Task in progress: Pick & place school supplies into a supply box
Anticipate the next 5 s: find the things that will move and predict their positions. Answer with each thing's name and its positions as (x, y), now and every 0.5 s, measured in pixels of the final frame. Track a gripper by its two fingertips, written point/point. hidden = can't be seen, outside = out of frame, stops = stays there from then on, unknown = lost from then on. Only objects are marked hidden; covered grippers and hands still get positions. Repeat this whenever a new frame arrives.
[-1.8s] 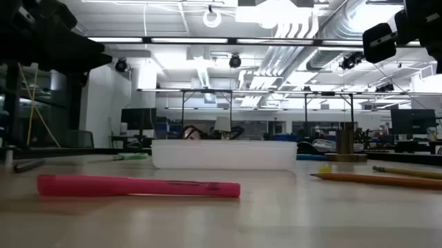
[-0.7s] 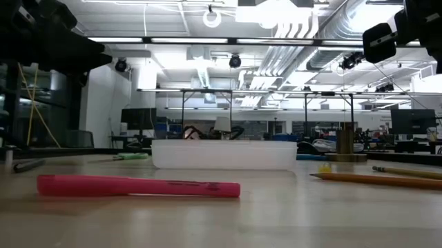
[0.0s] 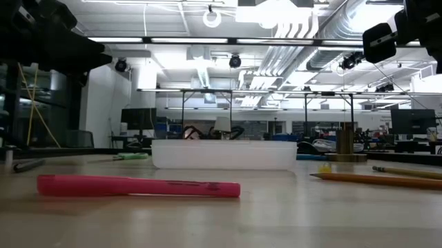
robot's left gripper: (112, 59)/(103, 48) (112, 59)/(103, 48) (112, 59)/(103, 47) (112, 59)/(103, 47) (115, 59)/(108, 46) (114, 62)/(109, 49) (114, 62)/(109, 48) (112, 72)/(107, 57) (110, 77)/(105, 63) stops
robot's right gripper: outside outside (377, 5)/(370, 10) (359, 9)/(354, 13) (351, 11)/(349, 13) (350, 12)/(347, 14) (335, 29)/(334, 31) (309, 42)/(309, 43) (282, 63)/(282, 64) (282, 72)/(283, 72) (289, 100)/(289, 100)

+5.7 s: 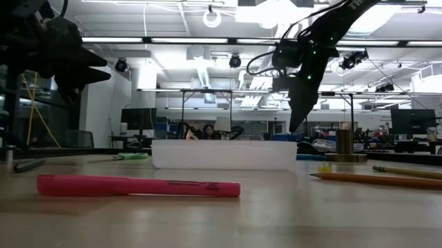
blue highlighter: (308, 157) (308, 157) (308, 157) (308, 157) (308, 157) (308, 157) (307, 157) (303, 156) (299, 156) (292, 149) (274, 127)
robot's right gripper: (291, 132)/(291, 132) (293, 134)/(293, 134) (297, 135)/(298, 135) (303, 152)/(303, 152) (302, 156)/(303, 155) (304, 162)/(305, 162) (304, 163)/(305, 162) (303, 163)/(303, 163) (301, 161)/(301, 161) (288, 154)/(289, 154) (274, 126)/(274, 126)

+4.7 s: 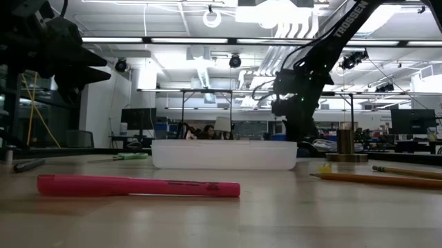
blue highlighter: (288, 144) (266, 104) (257, 56) (266, 28) (276, 6) (263, 1) (244, 1) (225, 15) (214, 31) (213, 39) (211, 32)
robot's right gripper: (286, 149)/(286, 150) (265, 102)/(265, 103) (256, 50)/(256, 51) (269, 21)/(268, 23) outside outside outside (224, 7)/(223, 8) (217, 43)/(217, 43) stops

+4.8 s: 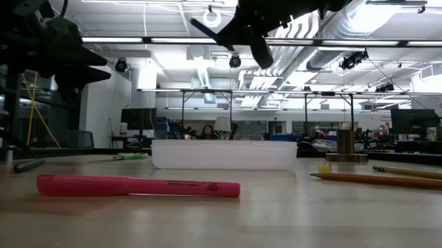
blue highlighter: (211, 34) (211, 28) (208, 19) (213, 8) hidden hidden hidden hidden (222, 51) (223, 77) (224, 110)
robot's right gripper: (218, 42)/(218, 40) (217, 37)/(217, 35) (208, 25)/(208, 24) outside outside outside outside outside (222, 46)/(222, 47) (223, 97)/(223, 98) (231, 133)/(231, 133)

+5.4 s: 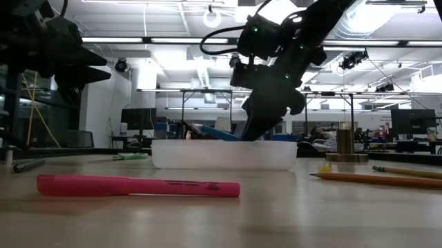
blue highlighter: (224, 136) (230, 141) (232, 143) (232, 144) (233, 157) stops
robot's right gripper: (240, 144)/(239, 144) (246, 149)/(246, 149) (247, 152)/(246, 152) (247, 152)/(246, 152) (247, 152)/(246, 152) (245, 148)/(243, 148) (213, 97)/(212, 98) (209, 79)/(208, 80) (246, 81)/(242, 84) (310, 80)/(302, 84) (336, 109)/(325, 111)

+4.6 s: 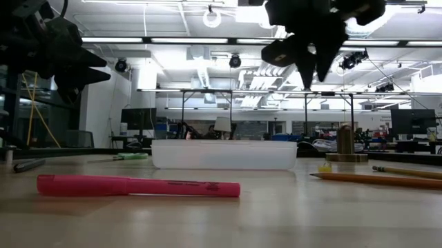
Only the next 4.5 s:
yellow highlighter: (325, 168) (325, 168) (325, 168) (325, 168) (325, 168) (324, 168) (323, 168) (321, 167) (352, 155) (354, 139)
robot's right gripper: (320, 83)/(311, 86) (334, 119)/(323, 120) (334, 149)/(322, 148) (333, 165)/(322, 164) (330, 166)/(321, 165) (329, 167)/(322, 166) (326, 177)/(324, 176) (331, 172)/(330, 172) (358, 156)/(358, 156) (360, 142)/(360, 142)

